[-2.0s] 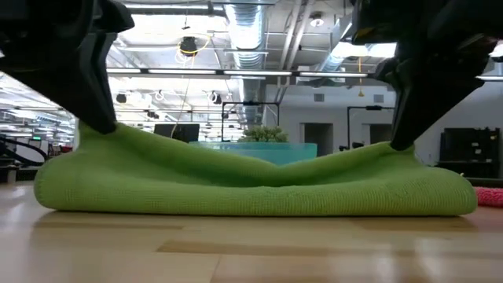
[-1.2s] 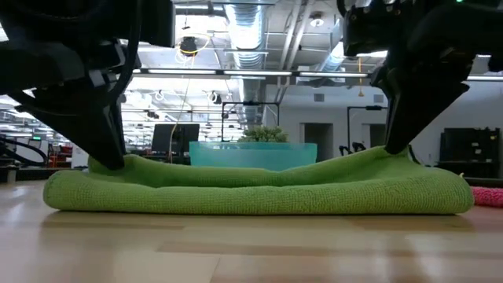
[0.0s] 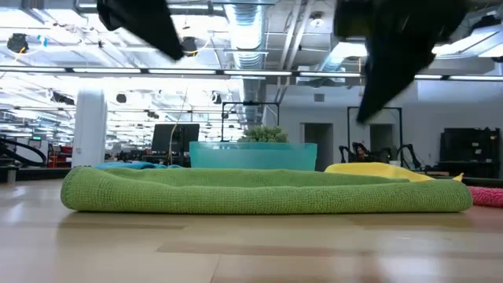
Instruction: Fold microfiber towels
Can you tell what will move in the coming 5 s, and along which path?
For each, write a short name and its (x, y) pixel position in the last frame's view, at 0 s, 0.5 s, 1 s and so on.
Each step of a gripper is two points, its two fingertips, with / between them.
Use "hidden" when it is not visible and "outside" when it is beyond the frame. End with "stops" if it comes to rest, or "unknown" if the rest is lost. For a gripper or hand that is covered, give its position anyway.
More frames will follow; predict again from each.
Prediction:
green microfiber towel: (266, 191) (266, 191) (266, 191) (266, 191) (265, 192) (264, 193) (259, 193) (255, 193) stops
robot's left gripper: (181, 55)/(183, 53) (191, 120)/(191, 120) (196, 92)/(196, 92) (151, 132)/(151, 132) (135, 169)/(135, 169) (116, 211)/(116, 211) (145, 131)/(145, 131) (215, 127)/(215, 127) (238, 171)/(238, 171) (233, 200)/(233, 200) (239, 173)/(239, 173)
robot's right gripper: (362, 113)/(360, 119) (376, 161)/(374, 163) (377, 199)/(377, 197) (362, 152)/(361, 155) (399, 204)/(395, 202) (393, 184)/(391, 186) (319, 131)/(323, 136) (302, 196)/(308, 197) (301, 193)/(308, 194) (277, 120)/(283, 125) (270, 198)/(279, 199)

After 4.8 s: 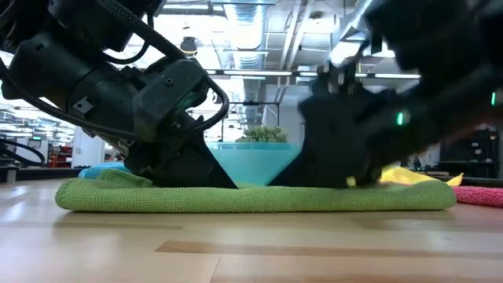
green microfiber towel: (253, 193) (253, 194) (252, 194) (248, 194) (246, 193) stops
robot's left gripper: (233, 201)/(233, 201) (255, 151)/(255, 151) (249, 196)/(249, 196) (248, 199)/(248, 199) (248, 199)/(248, 199) (253, 145)/(253, 145) (252, 143)/(252, 143) (247, 162)/(247, 162) (244, 174)/(244, 174) (242, 179)/(242, 179) (245, 179)/(245, 179)
robot's right gripper: (269, 190)/(277, 191) (269, 187)/(277, 188) (310, 161)/(317, 162) (346, 184)/(351, 183) (318, 180)/(322, 180) (312, 154)/(316, 158) (377, 119)/(389, 133) (393, 190)/(415, 196) (395, 193)/(418, 200) (390, 183)/(415, 191) (393, 197)/(417, 202)

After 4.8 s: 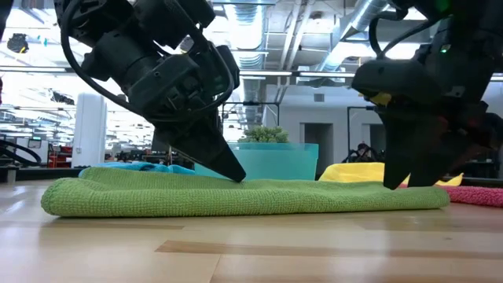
green microfiber towel: (243, 193) (243, 193) (243, 193) (245, 193) (246, 193) (241, 187) (229, 177) (220, 173) (202, 171) (179, 171) (244, 148)
robot's left gripper: (244, 179)/(244, 179) (244, 180)/(244, 180) (245, 122)/(245, 122) (247, 182)/(247, 182) (243, 200)/(243, 200) (243, 201)/(243, 201) (243, 164)/(243, 164) (199, 141)/(199, 141) (128, 155)/(128, 155) (143, 216)/(143, 216) (221, 202)/(221, 202)
robot's right gripper: (388, 186)/(413, 193) (396, 204)/(420, 208) (397, 206)/(422, 209) (396, 206)/(421, 209) (407, 209)/(424, 211) (368, 161)/(369, 162) (312, 103)/(313, 104) (298, 94)/(300, 96) (274, 74)/(275, 76) (273, 74)/(275, 76) (264, 45)/(266, 47)

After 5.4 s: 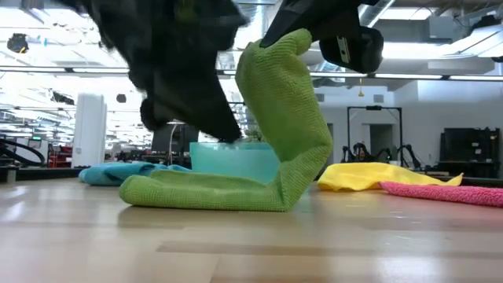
green microfiber towel: (255, 147) (252, 149) (245, 153) (238, 163) (229, 166) (223, 169) (221, 174) stops
robot's left gripper: (234, 138)/(234, 138) (142, 159)/(142, 159) (135, 185)/(135, 185) (145, 182)/(145, 182) (148, 181)/(148, 181) (150, 180)/(150, 180) (152, 178)/(152, 178) (144, 164)/(144, 164) (130, 167)/(130, 167) (138, 163)/(138, 163) (140, 161)/(140, 161)
robot's right gripper: (265, 51)/(266, 54) (258, 57)/(260, 60) (244, 74)/(247, 77) (209, 107)/(212, 110) (186, 123)/(189, 126) (183, 120)/(190, 127) (174, 110)/(198, 134) (221, 54)/(227, 73) (176, 118)/(187, 115) (183, 160)/(195, 143) (188, 188)/(196, 168)

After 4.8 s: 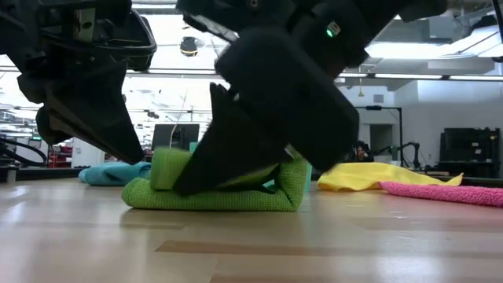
green microfiber towel: (219, 178) (215, 171) (205, 153) (198, 158) (199, 157) (200, 158) (197, 165) (195, 165) (192, 165) (189, 166) (191, 185)
robot's left gripper: (139, 162)/(139, 162) (140, 161)/(140, 161) (118, 165)/(118, 165) (107, 169)/(107, 169) (157, 148)/(157, 148) (170, 163)/(170, 163) (158, 171)/(158, 171) (148, 159)/(148, 158) (153, 96)/(153, 96) (165, 126)/(165, 126) (157, 152)/(157, 152)
robot's right gripper: (184, 192)/(195, 168) (186, 172)/(190, 164) (180, 98)/(182, 97) (167, 126)/(169, 126) (165, 99)/(167, 99) (163, 96)/(165, 96) (154, 128)/(158, 128) (141, 132)/(152, 134) (137, 93)/(163, 108) (230, 99)/(245, 105) (222, 201)/(234, 196)

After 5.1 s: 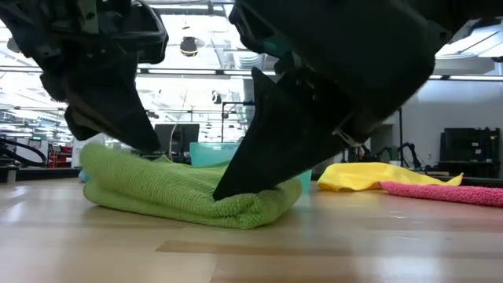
green microfiber towel: (191, 190) (187, 186) (194, 188) (201, 190) (205, 190) (209, 189) (212, 189) (212, 189) (212, 189) (215, 189) (219, 190)
robot's left gripper: (156, 147)/(156, 147) (165, 98)/(165, 98) (151, 199)/(151, 199) (158, 191)/(158, 191) (209, 142)/(209, 142) (213, 200)/(213, 200) (213, 118)/(213, 118) (170, 110)/(170, 109) (158, 154)/(180, 140) (160, 195)/(184, 182) (171, 210)/(178, 207)
robot's right gripper: (221, 199)/(233, 195) (210, 189)/(223, 187) (207, 159)/(221, 162) (222, 192)/(235, 190) (249, 130)/(260, 132) (278, 187)/(286, 185) (274, 76)/(282, 88) (279, 58)/(293, 90) (337, 28)/(348, 69) (362, 36)/(376, 75) (366, 33)/(382, 73)

